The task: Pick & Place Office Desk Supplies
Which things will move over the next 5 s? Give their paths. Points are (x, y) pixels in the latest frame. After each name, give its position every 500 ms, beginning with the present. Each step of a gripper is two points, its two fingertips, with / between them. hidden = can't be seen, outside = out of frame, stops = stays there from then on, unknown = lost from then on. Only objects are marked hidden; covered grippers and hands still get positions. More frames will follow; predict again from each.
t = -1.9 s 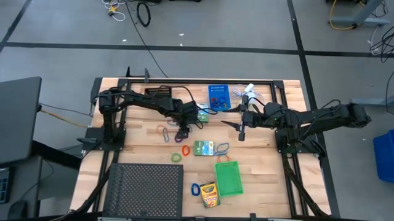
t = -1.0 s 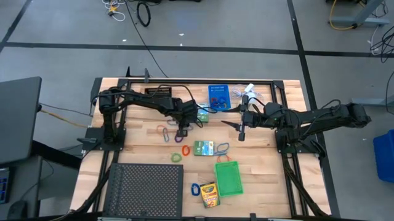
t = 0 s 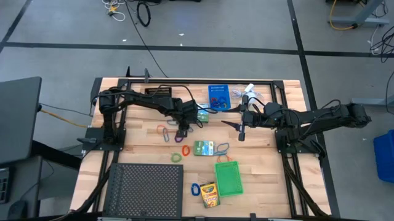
robot's left gripper: (189, 124)/(189, 128) (190, 124)/(189, 129) (190, 130)/(190, 132) (191, 127)/(191, 127) (192, 123)/(192, 123) (192, 122)/(191, 129) (191, 123)/(190, 130) (191, 125)/(191, 125) (191, 118)/(191, 118) (190, 111)/(190, 111) (178, 97)/(178, 97)

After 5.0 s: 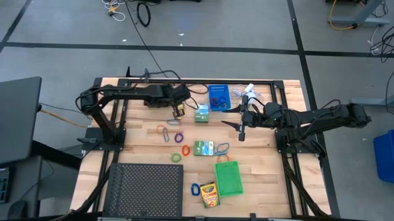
robot's left gripper: (178, 97)/(178, 97) (166, 91)/(166, 91) (162, 93)/(162, 93) (160, 94)/(161, 97) (175, 90)/(177, 96) (182, 112)/(183, 118) (184, 121)/(186, 127) (178, 122)/(182, 126) (175, 125)/(179, 130) (176, 124)/(177, 125) (183, 121)/(183, 121)

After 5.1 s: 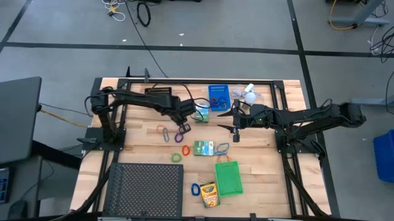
robot's left gripper: (184, 120)/(184, 120) (181, 104)/(181, 104) (165, 95)/(165, 95) (158, 103)/(158, 103) (159, 101)/(161, 103) (159, 98)/(164, 103) (159, 97)/(165, 105) (176, 98)/(178, 107) (184, 106)/(183, 116) (186, 112)/(184, 123) (188, 110)/(188, 121)
robot's right gripper: (217, 125)/(217, 116) (217, 125)/(217, 117) (217, 126)/(217, 117) (217, 126)/(217, 117) (217, 126)/(217, 117) (217, 126)/(217, 117) (217, 126)/(217, 117) (218, 126)/(218, 117) (220, 138)/(220, 130) (229, 147)/(228, 140) (226, 148)/(225, 142)

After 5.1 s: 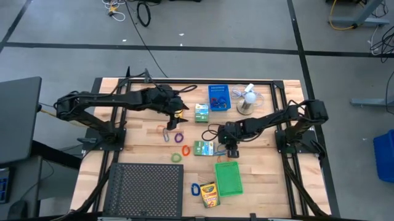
light blue rubber band: (223, 147) (223, 147) (218, 137) (207, 124) (203, 115) (201, 111) (200, 110) (195, 107) (182, 100) (171, 95) (164, 93)
robot's left gripper: (189, 110)/(188, 121) (190, 108)/(190, 119) (191, 107)/(190, 119) (194, 107)/(193, 119) (198, 106)/(197, 118) (202, 105)/(201, 116) (201, 110)/(201, 113) (196, 109)/(196, 109) (181, 99)/(181, 100) (165, 90)/(165, 90) (160, 94)/(160, 94)
robot's right gripper: (225, 147)/(225, 142) (225, 143)/(225, 143) (222, 134)/(222, 134) (210, 121)/(210, 121) (205, 110)/(205, 110) (204, 106)/(204, 106) (204, 107)/(204, 107) (202, 111)/(203, 109) (201, 119)/(203, 108) (201, 121)/(203, 111) (201, 121)/(203, 111)

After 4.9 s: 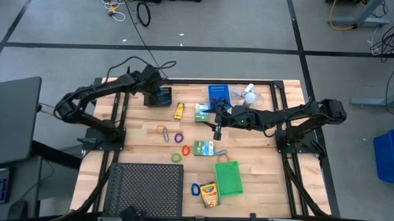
orange rubber band: (224, 158) (224, 158) (224, 158) (224, 158) (224, 158) (224, 158) (224, 158) (224, 158) (224, 158) (225, 157) (227, 147)
robot's left gripper: (160, 92)/(160, 92) (159, 95)/(159, 95) (158, 96)/(158, 96) (159, 93)/(160, 94) (160, 91)/(164, 96) (182, 101)/(181, 109) (189, 115)/(186, 125) stops
robot's right gripper: (201, 121)/(203, 111) (201, 121)/(202, 111) (200, 121)/(202, 111) (200, 121)/(202, 111) (200, 121)/(202, 112) (208, 133)/(208, 124) (226, 150)/(226, 141) (229, 155)/(229, 147) (229, 158)/(228, 150) (228, 152)/(228, 145) (230, 135)/(231, 131)

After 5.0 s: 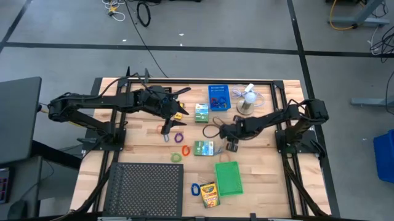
orange rubber band: (227, 147) (231, 134) hidden hidden hidden (222, 130) (215, 128) (209, 126) (205, 126) (203, 127) (202, 128)
robot's left gripper: (189, 115)/(187, 125) (188, 115)/(186, 125) (188, 115)/(186, 125) (188, 115)/(186, 125) (188, 115)/(186, 124) (186, 110)/(185, 120) (186, 112)/(184, 121) (189, 112)/(187, 122) (195, 118)/(191, 127) (201, 122)/(197, 131) (205, 121)/(201, 129)
robot's right gripper: (230, 135)/(231, 131) (233, 126)/(233, 125) (226, 126)/(226, 126) (224, 130)/(225, 128) (227, 136)/(228, 129) (228, 136)/(229, 129) (228, 133)/(228, 133) (212, 128)/(212, 128) (204, 129)/(204, 129) (202, 130)/(202, 130) (201, 130)/(201, 130)

